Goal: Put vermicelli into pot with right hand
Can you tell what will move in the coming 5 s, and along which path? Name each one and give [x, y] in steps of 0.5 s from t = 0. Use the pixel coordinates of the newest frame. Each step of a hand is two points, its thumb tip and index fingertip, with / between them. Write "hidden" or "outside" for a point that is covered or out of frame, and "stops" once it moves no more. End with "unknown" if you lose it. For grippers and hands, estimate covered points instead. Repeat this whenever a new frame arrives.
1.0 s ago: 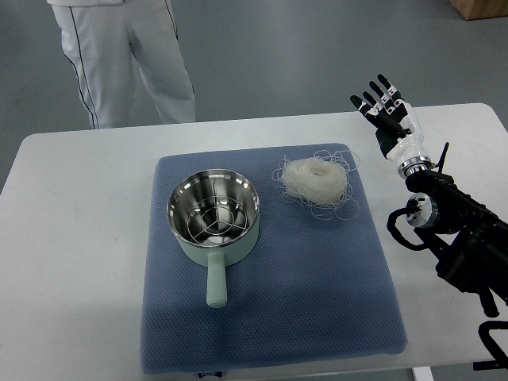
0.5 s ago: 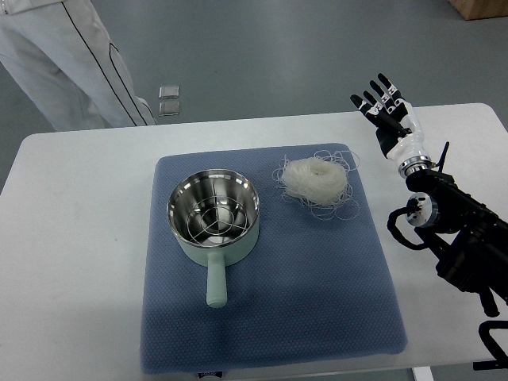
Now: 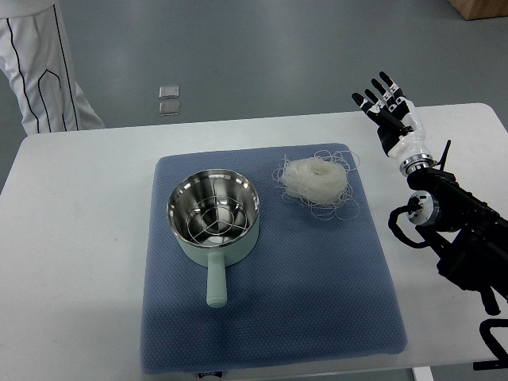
white vermicelli bundle: [315, 180] [315, 180] [315, 180] [315, 180] [315, 180] [315, 180] [315, 180] [314, 180] [309, 185] [306, 166] [294, 131]
black and white robot hand: [356, 98]/[382, 74] [358, 94]/[386, 68] [343, 126]/[357, 77] [335, 173]/[325, 117] [327, 192]/[318, 136] [324, 205]/[312, 149] [321, 204]/[311, 150] [315, 203]/[306, 153] [318, 198]/[304, 166] [315, 174]/[309, 144] [302, 136]/[301, 104]

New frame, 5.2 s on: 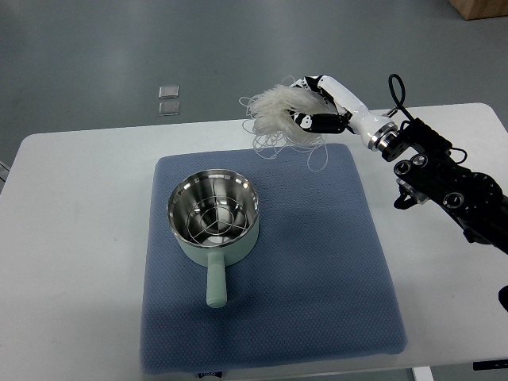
white vermicelli bundle: [286, 113] [228, 127] [210, 172] [211, 203] [215, 210] stops
black and white robot hand: [294, 117]/[292, 85] [235, 129]/[233, 93] [216, 171]/[215, 133] [208, 189]/[194, 145] [215, 177]/[203, 119] [223, 174]/[208, 111] [240, 185]/[223, 125] [273, 178]/[260, 120] [297, 143]/[295, 91] [313, 122]/[326, 89] [317, 108]/[337, 83]

